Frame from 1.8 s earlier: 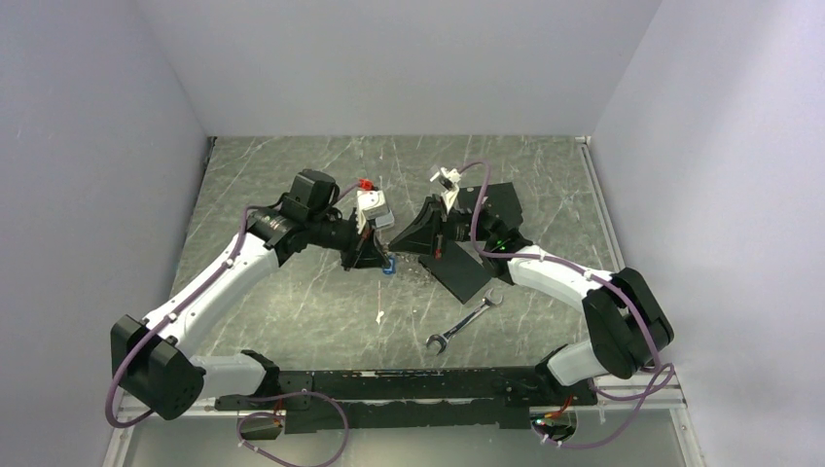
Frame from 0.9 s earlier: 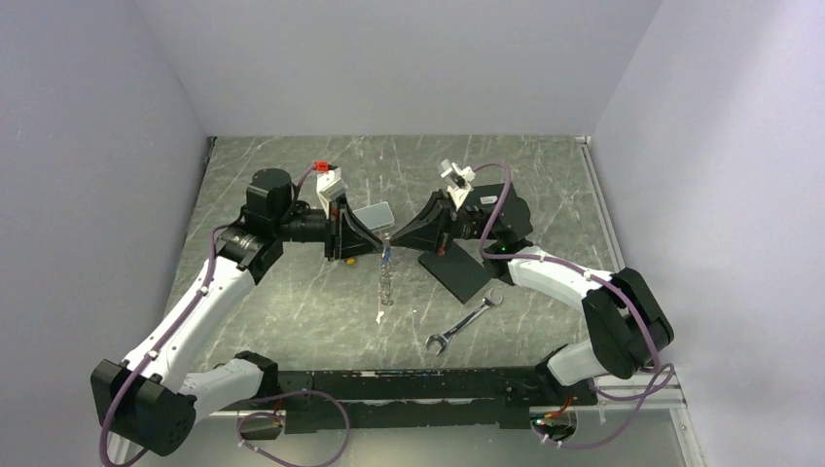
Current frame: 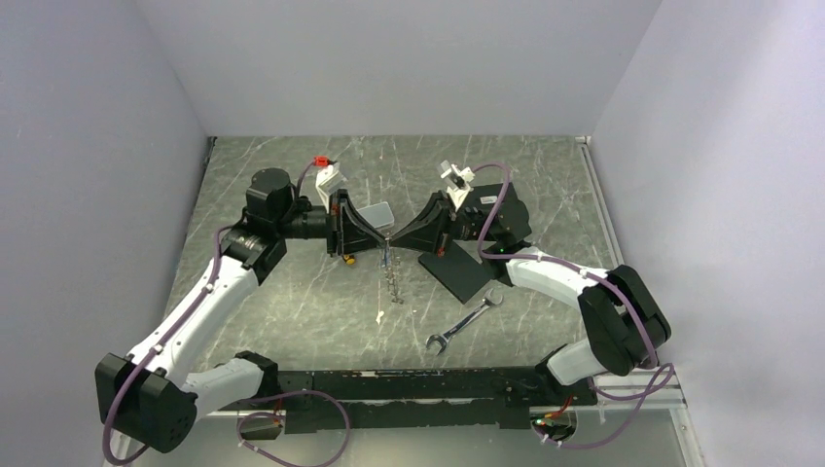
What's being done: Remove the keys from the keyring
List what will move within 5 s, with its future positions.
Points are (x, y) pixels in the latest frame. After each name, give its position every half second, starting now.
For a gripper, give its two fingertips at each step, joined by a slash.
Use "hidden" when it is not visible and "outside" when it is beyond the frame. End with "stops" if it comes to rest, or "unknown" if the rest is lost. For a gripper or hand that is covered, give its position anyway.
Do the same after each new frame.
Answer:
robot's left gripper: (386, 240)/(386, 242) (388, 242)/(388, 243) (386, 244)/(386, 244) (380, 245)/(380, 245) (380, 255)/(380, 255) (382, 261)/(382, 261) (382, 263)/(382, 263) (373, 235)/(377, 244) (374, 242)/(378, 254) (376, 241)/(380, 251) (378, 246)/(378, 246)
robot's right gripper: (390, 239)/(389, 239) (389, 237)/(389, 237) (391, 241)/(390, 235) (392, 229)/(391, 215) (385, 262)/(383, 245) (384, 262)/(383, 247) (384, 258)/(384, 258) (387, 243)/(387, 243) (383, 239)/(383, 238) stops

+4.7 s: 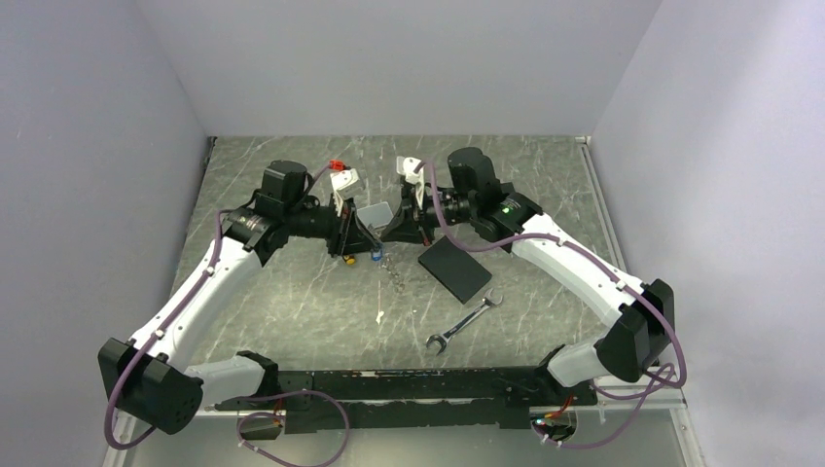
key with blue tag: (376, 254) (381, 262) (368, 264) (340, 270) (317, 278) (317, 280) (316, 283) (328, 297) (349, 318) stops
large flat metal keyring: (389, 262) (393, 261) (395, 251) (404, 269) (411, 298) (411, 302) stops
robot's left gripper: (378, 244)/(378, 246) (381, 252)/(381, 252) (377, 257)/(377, 257) (330, 251)/(330, 251) (318, 269)/(318, 269) (316, 270)/(316, 270) (316, 273)/(316, 273) (340, 298)/(340, 298) (357, 315)/(357, 315) (347, 301)/(356, 319) (306, 232)/(329, 248)
robot's right gripper: (382, 236)/(382, 236) (383, 236)/(383, 235) (389, 226)/(389, 226) (415, 251)/(415, 250) (400, 284)/(400, 284) (389, 293)/(389, 293) (381, 290)/(384, 279) (449, 245)/(460, 223) (471, 265)/(488, 244) (472, 266)/(490, 244) (487, 247)/(512, 225)

